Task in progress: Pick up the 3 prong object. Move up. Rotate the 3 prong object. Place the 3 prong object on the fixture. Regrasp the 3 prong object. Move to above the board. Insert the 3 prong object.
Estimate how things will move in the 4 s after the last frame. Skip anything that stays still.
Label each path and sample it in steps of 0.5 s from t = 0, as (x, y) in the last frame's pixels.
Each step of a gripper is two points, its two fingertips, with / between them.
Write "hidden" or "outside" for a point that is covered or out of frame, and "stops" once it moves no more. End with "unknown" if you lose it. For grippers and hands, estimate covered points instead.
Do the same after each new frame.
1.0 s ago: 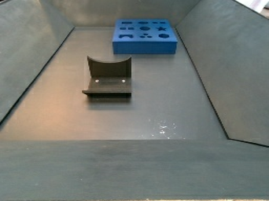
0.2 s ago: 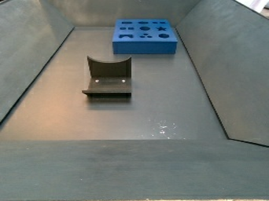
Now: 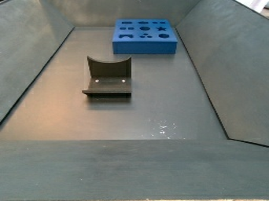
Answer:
purple three-prong object: hidden (145, 0) (146, 3) (146, 6) (147, 12) (149, 14) (148, 15) (147, 15) (147, 20)
gripper: outside outside outside outside outside (143, 3)/outside (142, 4)/(147, 1) (142, 4)/(147, 1) (140, 10)/(145, 6)

